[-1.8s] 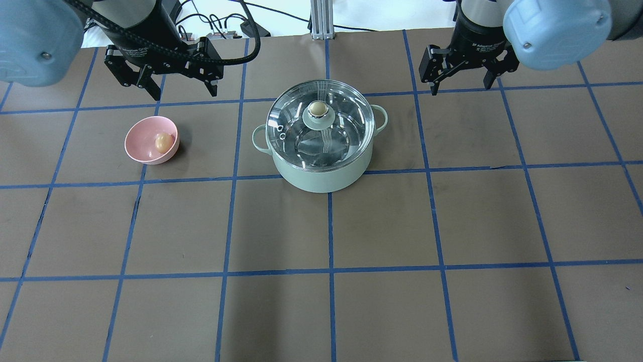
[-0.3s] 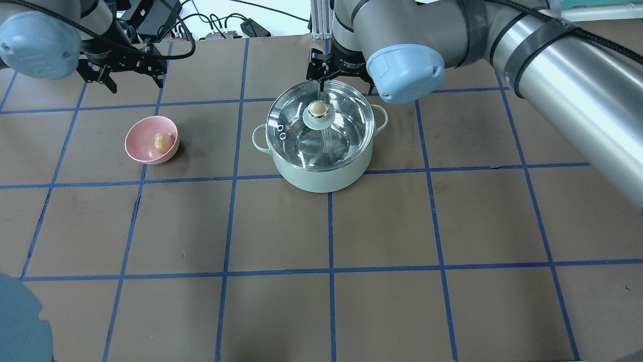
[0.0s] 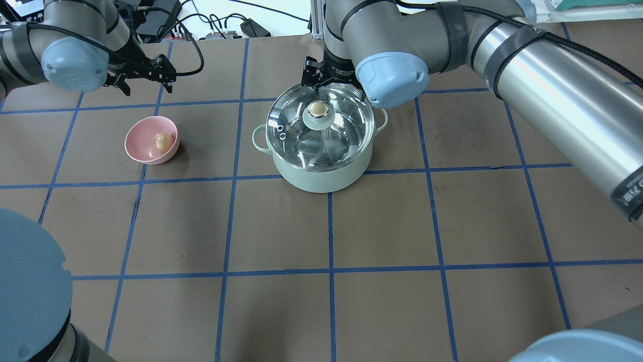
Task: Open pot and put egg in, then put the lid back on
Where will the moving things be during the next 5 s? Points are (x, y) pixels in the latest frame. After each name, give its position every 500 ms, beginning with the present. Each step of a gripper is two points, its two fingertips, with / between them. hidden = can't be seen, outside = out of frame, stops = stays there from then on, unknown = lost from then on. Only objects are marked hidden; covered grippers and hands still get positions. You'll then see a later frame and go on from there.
glass pot lid: (320, 125) (320, 125) (320, 125) (321, 126) (321, 125) (329, 120) (361, 113) (423, 105) (492, 101) (507, 107) (508, 110)
brown egg: (163, 142) (163, 142) (163, 142) (162, 142) (161, 143) (157, 144) (154, 146) (153, 138) (161, 120) (227, 105) (288, 116)
robot's left gripper: (130, 92)/(168, 89) (130, 123)/(164, 118) (132, 136)/(165, 132) (135, 144)/(167, 140) (137, 146)/(169, 142) (141, 147)/(170, 143) (149, 148)/(166, 145) (147, 142)/(163, 140) (150, 121)/(168, 117) (220, 107)/(240, 101) (286, 120)/(304, 113)
robot's right gripper: (320, 95)/(362, 99) (312, 97)/(351, 104) (308, 102)/(347, 108) (309, 108)/(340, 114) (311, 112)/(333, 115) (317, 105)/(340, 108) (350, 94)/(374, 97) (408, 85)/(432, 87) (488, 81)/(514, 81) (499, 90)/(525, 89) (499, 92)/(525, 91)

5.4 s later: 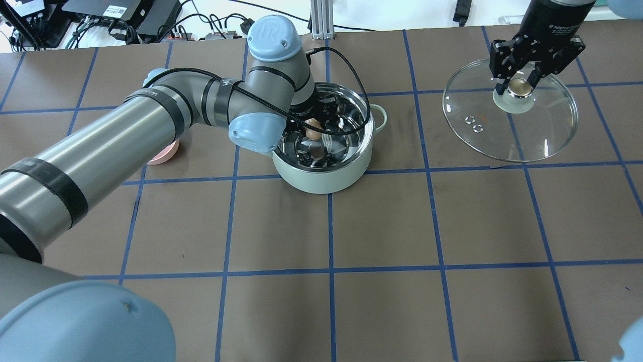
glass pot lid: (510, 110) (512, 112) (496, 111) (479, 111) (421, 109) (359, 113) (334, 120) (325, 123) (320, 126) stops
brown egg: (312, 129) (315, 134) (324, 135) (332, 137) (339, 145) (341, 157) stops
robot's left gripper: (305, 133)/(323, 127) (308, 137)/(324, 131) (297, 129)/(331, 117) (258, 123)/(301, 110) (189, 118)/(238, 108) (178, 118)/(228, 111) (165, 122)/(216, 120) stops
robot's right gripper: (502, 92)/(527, 91) (503, 94)/(529, 92) (503, 95)/(529, 93) (469, 93)/(495, 90) (408, 92)/(433, 89) (348, 97)/(371, 96) (320, 106)/(342, 106) (312, 109)/(334, 109) (310, 111)/(331, 112) stops

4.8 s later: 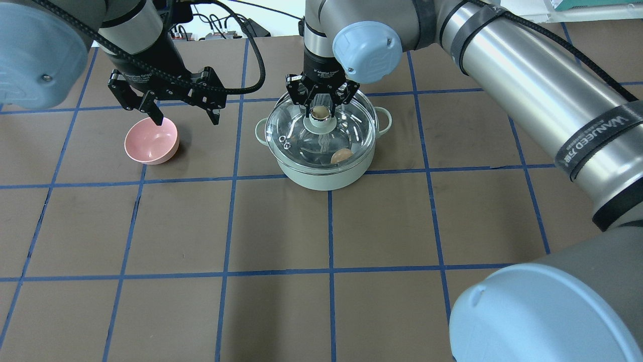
robot's left gripper: (164, 122)/(215, 120) (164, 122)/(215, 120) (164, 122)/(215, 120) (164, 122)/(216, 120) (164, 122)/(216, 120) (165, 122)/(216, 120) (165, 122)/(216, 120) (165, 122)/(216, 120) (165, 122)/(217, 120) (165, 118)/(217, 116) (167, 107)/(218, 105)
robot's right gripper: (310, 116)/(331, 116) (311, 112)/(332, 112) (311, 111)/(333, 110) (312, 109)/(333, 109) (312, 109)/(333, 108) (313, 107)/(334, 106) (313, 107)/(334, 106) (306, 102)/(342, 101) (337, 94)/(381, 92) (434, 80)/(485, 79) (455, 79)/(508, 77)

